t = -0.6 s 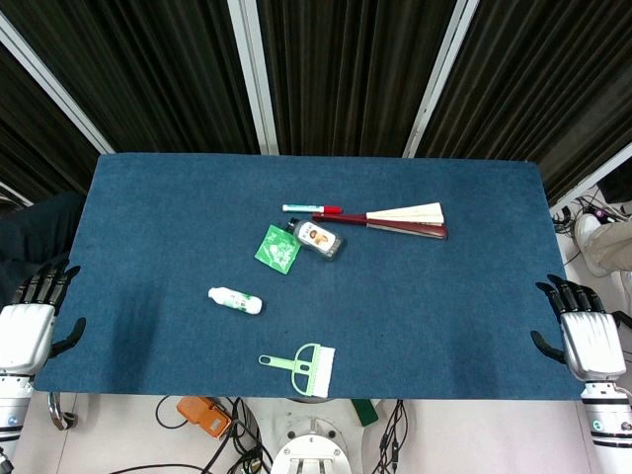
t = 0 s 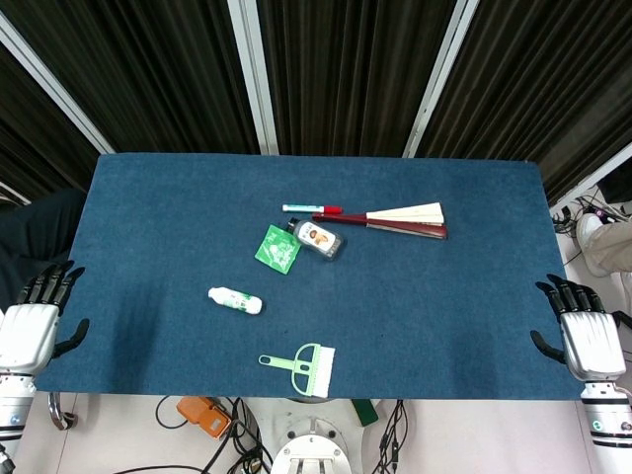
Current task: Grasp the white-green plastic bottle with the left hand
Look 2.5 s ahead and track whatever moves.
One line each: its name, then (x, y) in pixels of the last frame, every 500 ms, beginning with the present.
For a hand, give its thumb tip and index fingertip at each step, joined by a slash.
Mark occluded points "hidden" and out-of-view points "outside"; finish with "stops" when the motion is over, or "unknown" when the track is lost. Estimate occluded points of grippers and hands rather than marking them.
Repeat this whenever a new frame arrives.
left robot hand: (87, 320)/(84, 268) (150, 329)/(163, 281) (226, 323)/(245, 280) (240, 317)/(257, 283) (235, 311)/(248, 285) (237, 304)/(246, 282)

